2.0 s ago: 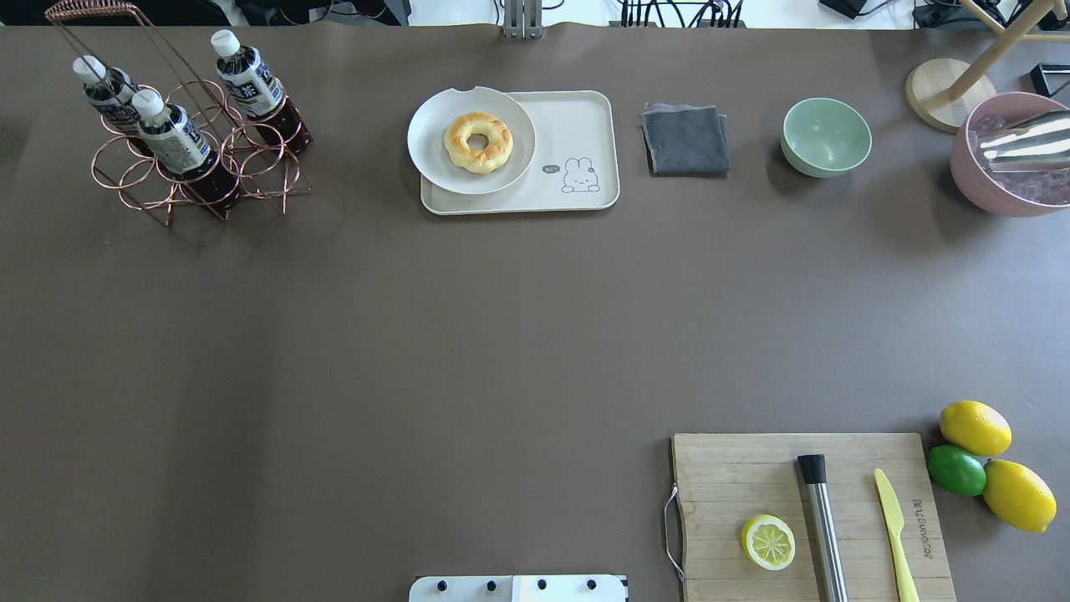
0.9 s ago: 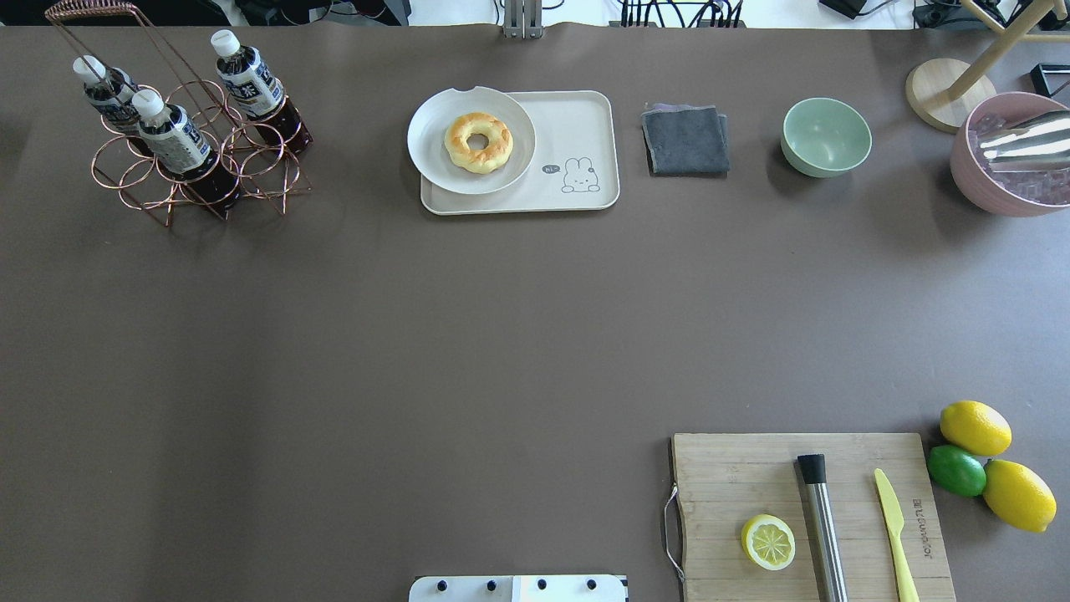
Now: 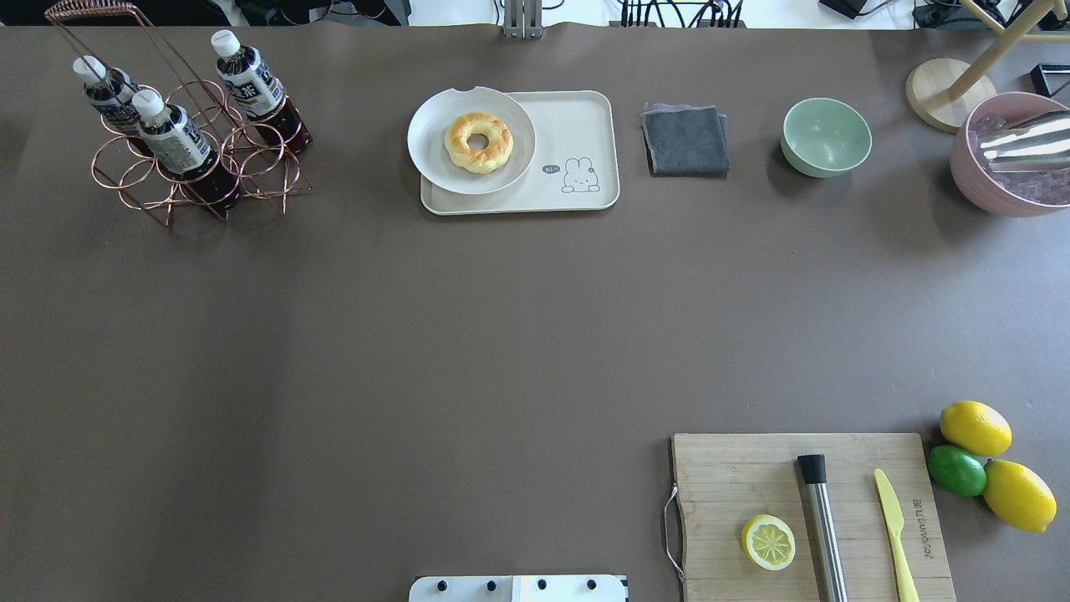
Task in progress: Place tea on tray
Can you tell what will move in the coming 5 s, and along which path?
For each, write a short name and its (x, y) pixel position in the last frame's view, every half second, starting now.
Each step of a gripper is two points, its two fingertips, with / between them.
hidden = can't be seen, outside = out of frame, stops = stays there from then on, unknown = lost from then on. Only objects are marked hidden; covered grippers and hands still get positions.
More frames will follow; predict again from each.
robot's left gripper: outside outside outside outside outside outside outside outside outside (4, 99)/(75, 106) (76, 82)/(147, 89)

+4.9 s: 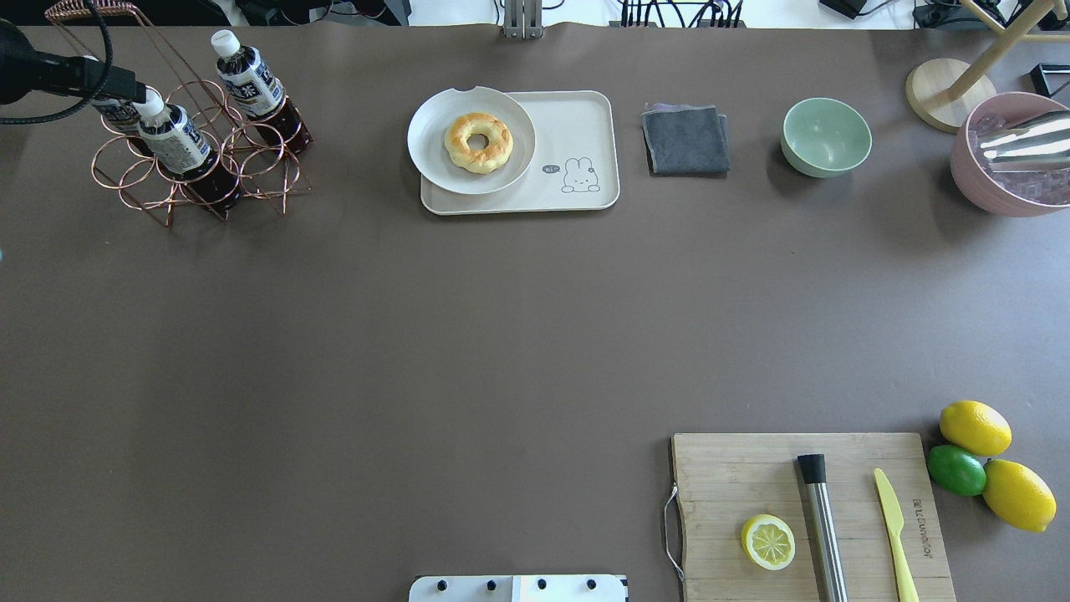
dark tea bottle with white cap: (187, 154) (187, 154) (187, 154) (187, 154) (187, 154) (188, 154) (189, 154) (189, 152) (167, 126) (130, 104) (140, 130)
robot's left gripper: (66, 86)/(138, 94) (106, 84)/(174, 92) (113, 90)/(177, 98) (115, 96)/(175, 102) (117, 98)/(174, 103) (119, 100)/(172, 105) (131, 108)/(175, 111) (146, 109)/(170, 111) (122, 79)/(147, 80) (50, 30)/(78, 30) (24, 50)/(57, 50)

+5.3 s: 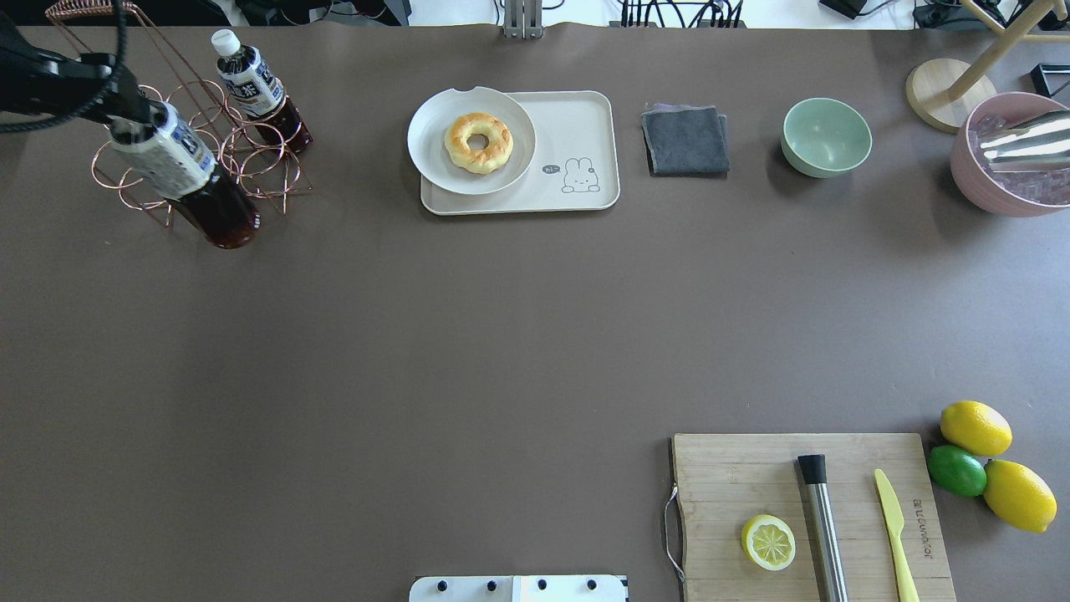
dark tea bottle with white cap: (184, 172) (385, 245) hidden hidden hidden hidden hidden hidden (528, 308) stops
robot's left gripper: (107, 109)/(140, 108) (343, 193)/(376, 191) (479, 247)/(508, 245) (512, 274)/(539, 273) (512, 279)/(541, 277) (488, 278)/(563, 274) (459, 266)/(540, 268) (328, 209)/(408, 221) (175, 187)/(249, 204) outside/(39, 192) outside
robot's right gripper: outside outside outside outside outside outside outside outside outside outside (1059, 228)/outside

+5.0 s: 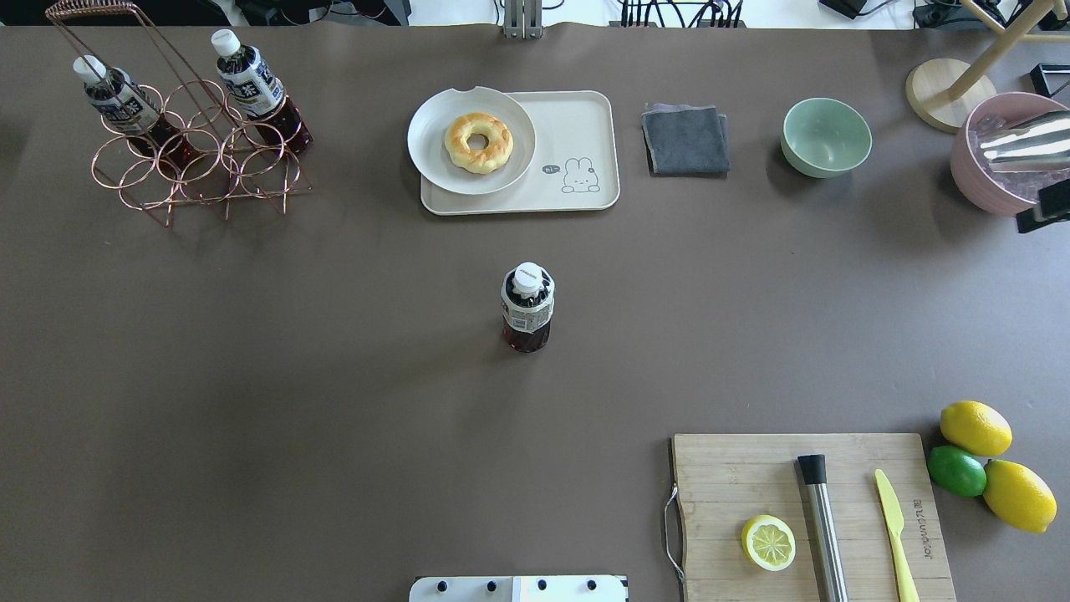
dark tea bottle with white cap: (528, 308) (528, 308) (528, 308) (528, 308) (528, 308) (528, 308) (526, 294) (525, 255) (569, 142) (578, 113) (582, 100)
robot's right gripper: (1043, 227)/outside (762, 246)/(834, 255) (585, 295)/(667, 298) (504, 302)/(582, 306) (491, 285)/(557, 288) (504, 276)/(558, 277) (517, 277)/(543, 278) (510, 231)/(538, 232) (559, 100)/(587, 101) (577, 17)/(602, 18) (576, 36)/(600, 37)

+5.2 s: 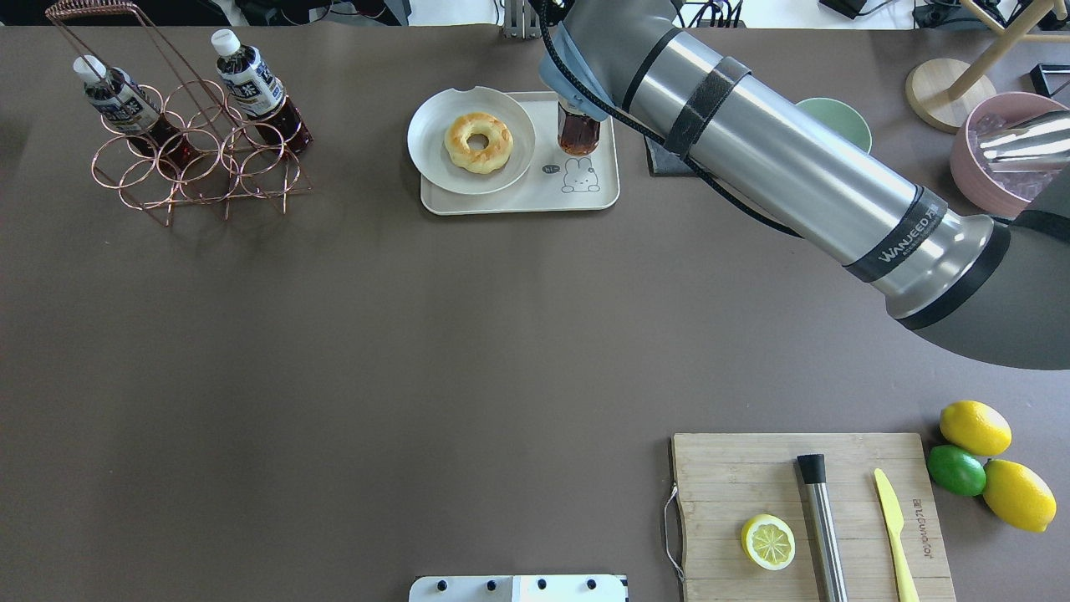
dark tea bottle with white cap: (583, 95) (585, 103) (587, 110) stops
robot's right gripper: (574, 46)/(598, 47) (576, 58)/(599, 59) (580, 64)/(603, 65) (579, 66)/(603, 67) (577, 68)/(604, 69) (558, 52)/(622, 55) (611, 54)/(683, 57) (779, 118)/(854, 115) (999, 178)/outside outside outside

